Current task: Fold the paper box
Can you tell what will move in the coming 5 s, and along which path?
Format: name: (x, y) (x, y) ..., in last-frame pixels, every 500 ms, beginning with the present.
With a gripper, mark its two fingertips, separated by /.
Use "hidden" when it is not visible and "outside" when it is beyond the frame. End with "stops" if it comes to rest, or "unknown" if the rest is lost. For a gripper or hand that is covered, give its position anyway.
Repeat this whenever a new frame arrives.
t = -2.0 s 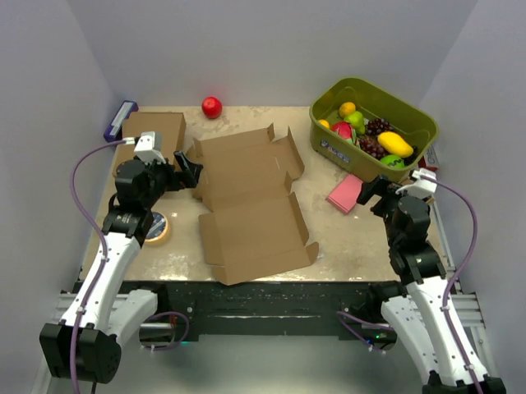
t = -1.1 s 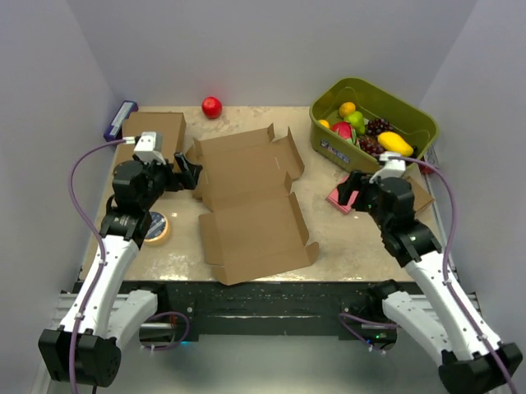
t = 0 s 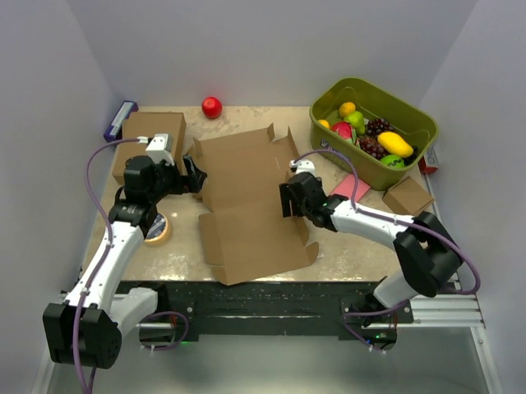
brown cardboard folding box: (251, 204) (251, 204) (258, 207) (266, 206) (267, 210) (267, 212) (271, 207) (273, 205) (272, 204) (273, 206) (276, 207)
robot's left gripper: (179, 173)/(205, 174) (180, 178)/(206, 179) (180, 179)/(207, 180) (189, 180)/(213, 179) (202, 177)/(224, 177) (207, 184)/(216, 185) (208, 177)/(208, 177) (216, 164)/(216, 165) (220, 165)/(220, 165) (227, 171)/(227, 171) (232, 177)/(232, 177)
robot's right gripper: (286, 206)/(308, 201) (289, 208)/(295, 206) (303, 206)/(304, 206) (313, 205)/(313, 205) (312, 209)/(312, 209) (312, 210)/(312, 210) (307, 213)/(329, 209) (308, 182)/(336, 183) (286, 153)/(311, 160) (293, 143)/(301, 160) (316, 131)/(314, 153)

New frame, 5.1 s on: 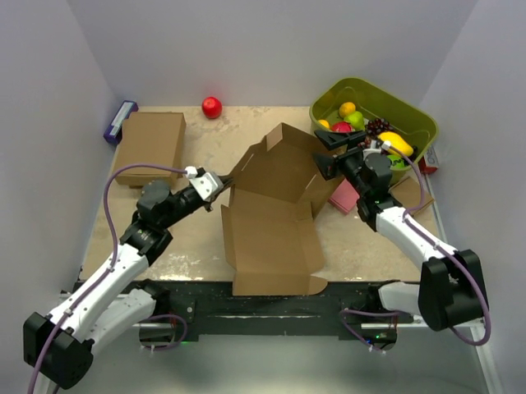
brown cardboard folding box: (277, 207) (279, 207) (280, 209) (282, 212) (286, 215) (303, 218) (296, 218) (293, 218) (291, 221) (287, 222) (283, 220)
robot's left gripper: (232, 177)/(232, 177) (233, 180)/(233, 180) (234, 180)/(234, 180) (234, 180)/(234, 180) (233, 179)/(236, 183) (224, 169)/(240, 190) (232, 174)/(249, 191) (231, 179)/(249, 191) (236, 182)/(241, 185) (234, 176)/(234, 176) (234, 174)/(234, 174)
robot's right gripper: (316, 131)/(314, 153) (318, 128)/(315, 150) (317, 134)/(317, 150) (320, 150)/(319, 161) (317, 155)/(317, 156) (305, 161)/(305, 162) (299, 164)/(299, 164) (298, 164)/(298, 164) (294, 166)/(294, 166) (295, 168)/(293, 175) (285, 164)/(284, 177)

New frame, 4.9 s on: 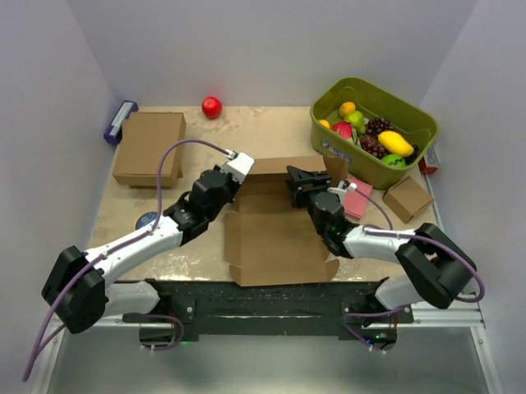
brown cardboard folding box: (284, 220) (283, 222) (283, 222) (283, 222) (284, 224) (288, 225) (289, 226) (289, 226) (293, 228) stops
robot's left gripper: (233, 174)/(233, 174) (235, 174)/(239, 176) (233, 176)/(246, 183) (235, 238)/(242, 242) (231, 247)/(237, 248) (223, 208)/(242, 214) (185, 159)/(212, 162) (201, 168)/(222, 172) (217, 175)/(235, 181) (225, 174)/(242, 183) (231, 171)/(248, 184)
robot's right gripper: (288, 167)/(287, 180) (282, 164)/(281, 168) (284, 166)/(284, 167) (289, 167)/(289, 167) (291, 167)/(291, 168) (297, 170)/(297, 171) stops

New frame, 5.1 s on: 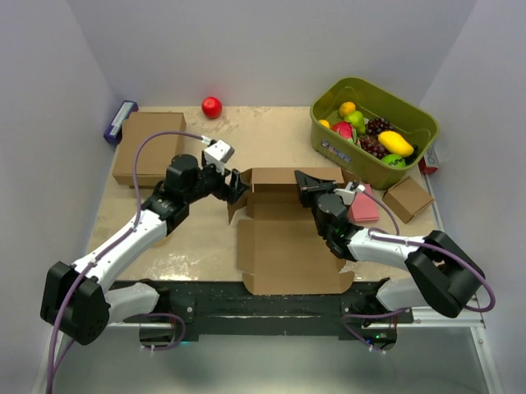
brown cardboard folding box: (294, 229) (294, 229) (294, 228) (289, 227) (277, 228) (260, 225) (259, 223) (257, 224) (253, 224) (253, 220) (256, 214)
robot's left gripper: (231, 172)/(249, 186) (235, 177)/(254, 192) (239, 182)/(251, 191) (236, 180)/(249, 187) (233, 177)/(236, 179) (223, 172)/(223, 172) (220, 171)/(220, 171) (220, 170)/(220, 170) (219, 169)/(219, 169) (213, 166)/(214, 166) (213, 159)/(213, 159)
robot's right gripper: (297, 172)/(297, 172) (297, 171)/(297, 172) (294, 169)/(294, 170) (287, 168)/(287, 169) (281, 169)/(281, 175) (262, 184)/(271, 193) (221, 221)/(229, 222) (206, 224)/(213, 224) (201, 221)/(209, 221) (201, 220)/(210, 220) (208, 223)/(218, 223)

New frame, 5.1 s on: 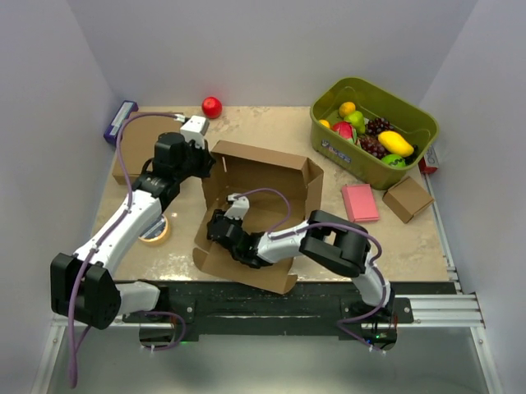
brown cardboard folding box: (256, 213) (251, 222) (253, 229) (258, 233) (266, 235) (268, 236) (269, 236) (269, 236) (269, 236) (267, 235) (266, 233)
robot's left gripper: (214, 159)/(214, 159) (218, 168)/(218, 169) (216, 180)/(216, 180) (221, 187)/(221, 187) (227, 192)/(233, 194) (224, 202)/(243, 211) (204, 203)/(224, 206) (215, 205)/(234, 212) (223, 200)/(240, 209) (230, 193)/(243, 201) (232, 191)/(242, 196)
robot's right gripper: (209, 223)/(220, 223) (222, 219)/(244, 219) (235, 198)/(252, 208) (260, 183)/(268, 197) (274, 186)/(276, 190) (279, 186)/(280, 188) (281, 186)/(281, 188) (281, 186)/(281, 188) (279, 186)/(280, 188) (278, 185)/(278, 187) (274, 185)/(275, 188)

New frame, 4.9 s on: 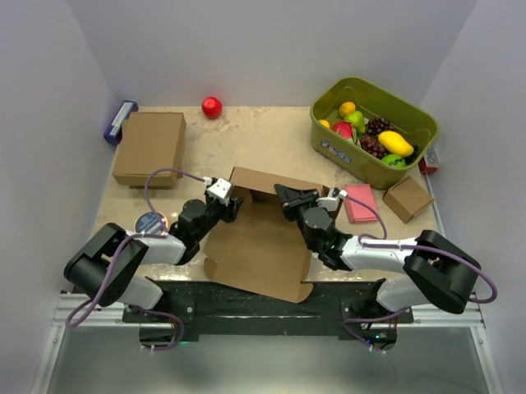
robot's left gripper: (231, 191)/(242, 197) (233, 190)/(236, 191) (232, 189)/(234, 190) (234, 189)/(246, 196) (231, 185)/(248, 196) (233, 188)/(243, 195) (238, 187)/(241, 188) (235, 183)/(236, 184) (235, 182)/(237, 182) (230, 188)/(231, 188) (228, 188)/(229, 188)
robot's right gripper: (276, 186)/(276, 188) (274, 186)/(275, 188) (275, 186)/(275, 189) (276, 187)/(277, 189) (277, 187)/(277, 189) (278, 187)/(278, 189) (278, 187)/(278, 190) (277, 187)/(278, 190) (279, 188)/(280, 191) (291, 189)/(295, 196) (309, 180)/(331, 193)

